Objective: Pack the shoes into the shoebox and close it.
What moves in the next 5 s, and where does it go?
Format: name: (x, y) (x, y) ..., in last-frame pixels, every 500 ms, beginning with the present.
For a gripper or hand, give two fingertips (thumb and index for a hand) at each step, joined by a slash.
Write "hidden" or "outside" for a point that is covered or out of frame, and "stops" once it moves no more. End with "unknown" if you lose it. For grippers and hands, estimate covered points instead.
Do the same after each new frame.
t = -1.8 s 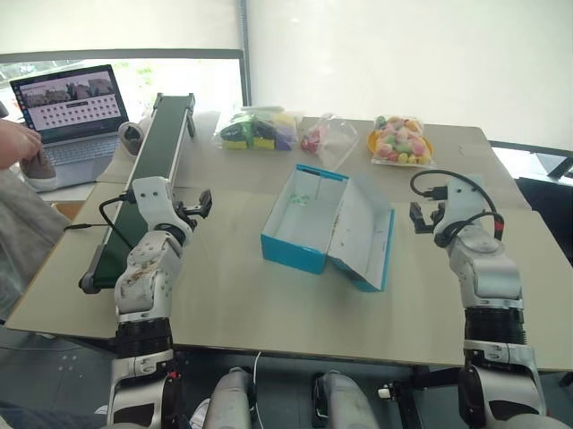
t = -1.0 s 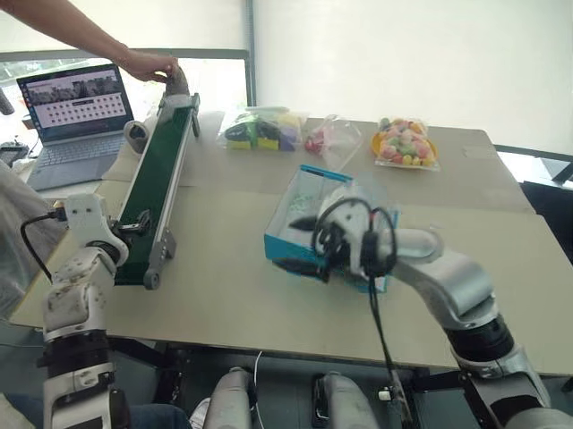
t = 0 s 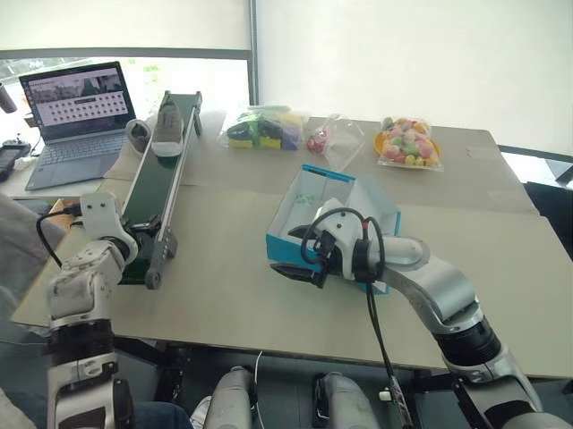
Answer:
grey shoe with white sole: (168, 129) (160, 155) (161, 171) (161, 187) (221, 173) (278, 168) (291, 169) (295, 169) (308, 189) (321, 210) (323, 213)
left gripper: (109, 213)/(157, 217) (109, 213)/(157, 217) (126, 213)/(166, 217) (143, 213)/(176, 217) (204, 204)/(232, 209) (259, 201)/(285, 208) (270, 203)/(297, 210) (267, 199)/(299, 211) (269, 204)/(299, 221) (271, 208)/(299, 231) (197, 190)/(237, 199)
right gripper: (269, 265)/(287, 232) (269, 262)/(287, 230) (272, 255)/(291, 223) (275, 248)/(295, 217) (277, 207)/(295, 191) (276, 174)/(293, 169) (281, 173)/(296, 168) (292, 175)/(305, 172) (302, 188)/(315, 184) (312, 201)/(325, 196) (293, 161)/(320, 150)

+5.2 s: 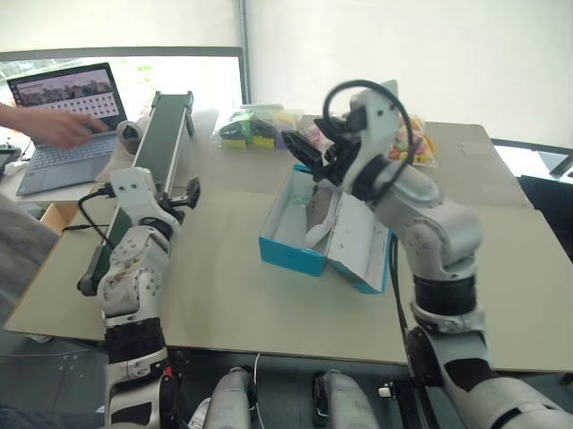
grey shoe with white sole: (132, 136) (156, 82) (173, 110) (166, 131) (156, 156) (147, 180) (141, 196) (177, 192) (262, 173) (283, 175) (288, 174)
left gripper: (149, 178)/(196, 178) (119, 206)/(167, 208) (122, 209)/(169, 212) (114, 214)/(160, 217) (108, 218)/(155, 221) (106, 219)/(152, 223) (113, 217)/(150, 221) (159, 204)/(189, 210) (250, 186)/(273, 192) (269, 193)/(294, 199) (273, 195)/(299, 202)
right gripper: (282, 133)/(315, 121) (281, 238)/(304, 212) (277, 238)/(299, 211) (274, 237)/(297, 212) (275, 235)/(299, 210) (275, 233)/(300, 209) (276, 230)/(302, 206) (275, 213)/(299, 196) (269, 186)/(286, 184) (284, 171)/(299, 169) (290, 173)/(303, 170)
human hand: (90, 137)/(107, 127) (143, 79)/(149, 71) (61, 151)/(73, 139) outside outside outside outside outside outside outside outside

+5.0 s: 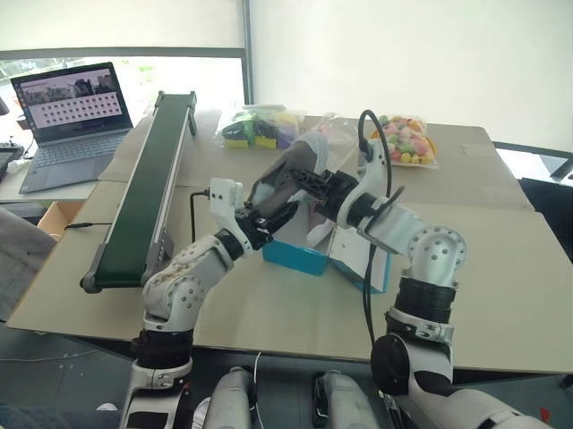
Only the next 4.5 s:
grey shoe with white sole: (288, 174) (316, 168) (291, 211) (294, 212) (295, 214) (296, 214) (299, 214) (302, 214) (303, 214) hidden
blue shoebox with hinged lid: (329, 228) (329, 228) (323, 227) (326, 224) (329, 223) (330, 223) (336, 220) (348, 210) (320, 203) (312, 210)
left gripper: (273, 195)/(299, 202) (264, 203)/(295, 213) (260, 211)/(289, 220) (256, 217)/(285, 231) (254, 223)/(281, 242) (246, 226)/(267, 251) (252, 225)/(271, 251) (255, 224)/(273, 252) (253, 229)/(273, 256) (250, 231)/(271, 257)
right gripper: (290, 173)/(303, 170) (321, 162)/(332, 159) (290, 206)/(301, 201) (303, 199)/(314, 193) (317, 187)/(326, 185) (328, 283)/(336, 280) (354, 275)/(364, 272) (387, 239)/(399, 237) (339, 172)/(346, 171) (289, 192)/(295, 189)

